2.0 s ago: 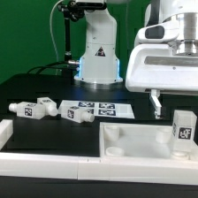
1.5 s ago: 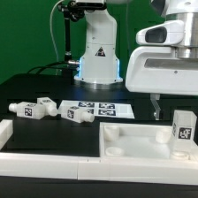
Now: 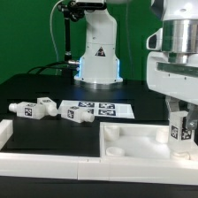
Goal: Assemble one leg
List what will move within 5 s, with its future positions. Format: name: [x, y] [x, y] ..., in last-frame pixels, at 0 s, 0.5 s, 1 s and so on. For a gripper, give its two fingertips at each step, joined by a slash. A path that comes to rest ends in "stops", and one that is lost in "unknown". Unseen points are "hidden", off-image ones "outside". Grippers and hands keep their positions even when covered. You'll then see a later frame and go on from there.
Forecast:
gripper: [177, 122]/[188, 127] [176, 121]/[196, 128] [170, 122]/outside [167, 123]/outside [177, 124]/[194, 127] [178, 124]/[192, 129] [176, 124]/[184, 129] [163, 122]/[196, 132] [165, 122]/outside [176, 124]/outside [175, 125]/[192, 129]

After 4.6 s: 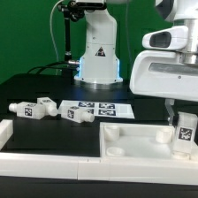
white table leg with tags: [185, 135] [183, 135] [183, 136] [183, 136] [183, 136] [182, 136] [179, 136] [181, 136] [182, 137] stops
gripper: [178, 125]/[196, 127] [174, 125]/[190, 129] [174, 124]/[179, 130] [173, 123]/[193, 132] [165, 120]/outside [165, 123]/outside [174, 125]/[190, 129] [183, 127]/[193, 132] [183, 126]/[196, 135] [169, 127]/outside [167, 127]/outside

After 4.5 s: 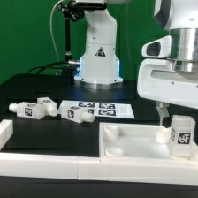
gripper: [169, 127]/outside [167, 127]/outside [177, 129]/[195, 132] [180, 129]/[191, 134] [184, 130]/[187, 135] [173, 128]/outside [163, 130]/outside [172, 132]/[190, 134] [175, 131]/[188, 136] [182, 132]/[183, 137] [177, 130]/[193, 138]

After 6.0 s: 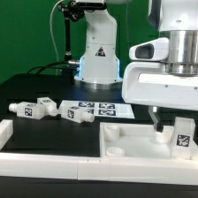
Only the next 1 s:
gripper: [162, 131]/[195, 136] [170, 132]/[186, 135] [176, 132]/[182, 137]

